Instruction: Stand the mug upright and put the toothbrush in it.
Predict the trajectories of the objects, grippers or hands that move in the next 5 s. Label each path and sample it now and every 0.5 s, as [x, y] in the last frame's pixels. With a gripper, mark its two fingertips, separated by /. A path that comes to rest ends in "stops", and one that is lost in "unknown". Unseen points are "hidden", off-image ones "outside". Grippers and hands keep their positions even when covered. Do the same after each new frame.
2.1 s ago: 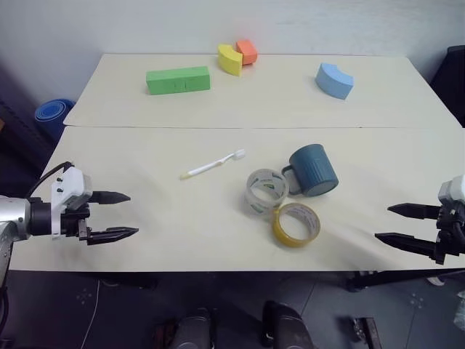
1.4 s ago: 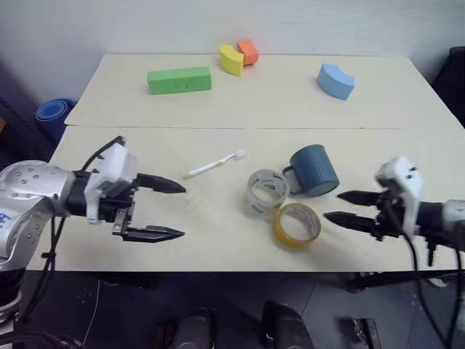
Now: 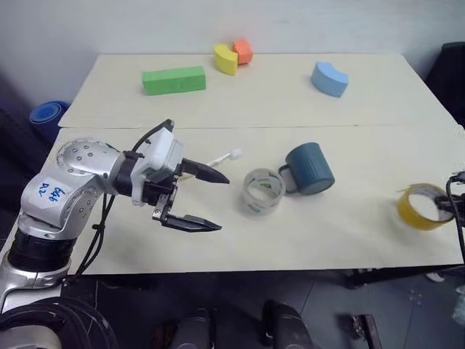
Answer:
yellow tape roll: [425, 207] [424, 210] [425, 210] [430, 212] [430, 212] [432, 213] [429, 211] [429, 211] [429, 211] [425, 210] [425, 210]
clear tape roll: [263, 191] [261, 191] [262, 190] [265, 194] [268, 201] [322, 195] [390, 166] [389, 178] stops
blue mug: [308, 169] [306, 169] [307, 169] [310, 169] [310, 169] [311, 169] [310, 169] [310, 168] [310, 168] [310, 165] [318, 160]
left gripper: [230, 182]/[222, 228] [227, 173]/[221, 218] [214, 167]/[212, 211] [207, 161]/[206, 205] [207, 158]/[207, 202] [214, 157]/[213, 202] [221, 154]/[218, 199] [222, 151]/[220, 196] [220, 146]/[220, 190] stops
right gripper: [434, 199]/[435, 205] [389, 171]/[384, 183] [311, 153]/[304, 176] [266, 197]/[270, 222] [268, 207]/[266, 226] [325, 201]/[314, 219] [387, 163]/[371, 176] [362, 155]/[346, 169] [280, 168]/[272, 179] [281, 170]/[277, 182] [288, 168]/[284, 176]

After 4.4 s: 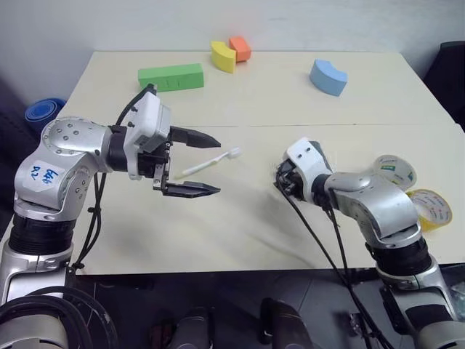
yellow tape roll: [425, 210] [425, 210] [425, 210] [424, 209] [422, 209] [417, 205] [417, 205] [417, 205] [425, 209] [430, 212] [433, 215]
clear tape roll: [390, 176] [390, 176] [390, 176] [387, 176] [387, 175] [381, 174] [381, 174] [381, 174] [389, 178] [393, 181] [394, 183]
blue mug: [308, 167] [318, 160] [318, 159] [320, 159] [315, 154] [233, 155] [233, 166] [246, 170] [256, 170] [261, 170] [264, 171]
white toothbrush: [209, 163] [209, 163] [209, 163] [208, 163] [206, 163] [201, 164] [201, 164] [201, 164] [208, 163] [213, 163] [215, 148]
left gripper: [221, 145]/[221, 190] [221, 145]/[221, 189] [221, 145]/[221, 188] [223, 145]/[222, 189] [220, 142]/[222, 186] [177, 132]/[187, 170] [174, 130]/[184, 170] [184, 130]/[192, 168] [201, 136]/[211, 165] [212, 153]/[219, 170] [213, 146]/[217, 151]
right gripper: [280, 170]/[275, 183] [288, 168]/[284, 177] [288, 167]/[284, 174] [289, 167]/[286, 174] [290, 161]/[286, 169] [220, 164]/[214, 169] [225, 178]/[215, 183] [242, 186]/[226, 202] [284, 186]/[270, 218] [320, 162]/[305, 205] [332, 154]/[314, 195]

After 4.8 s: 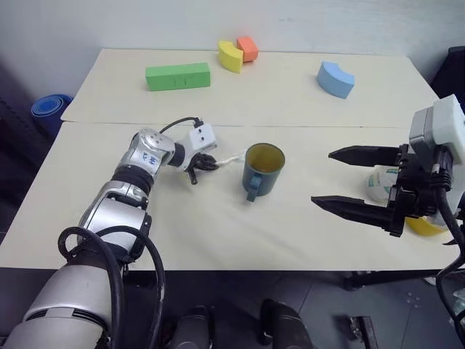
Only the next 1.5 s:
white toothbrush: [218, 164] [211, 124] [254, 115] [280, 116]
left gripper: [216, 161]/[219, 167] [210, 124]/[214, 127] [254, 115]/[258, 118] [277, 110]/[288, 115]
right gripper: [328, 156]/[311, 198] [339, 151]/[318, 190] [350, 141]/[325, 175] [358, 135]/[329, 165]

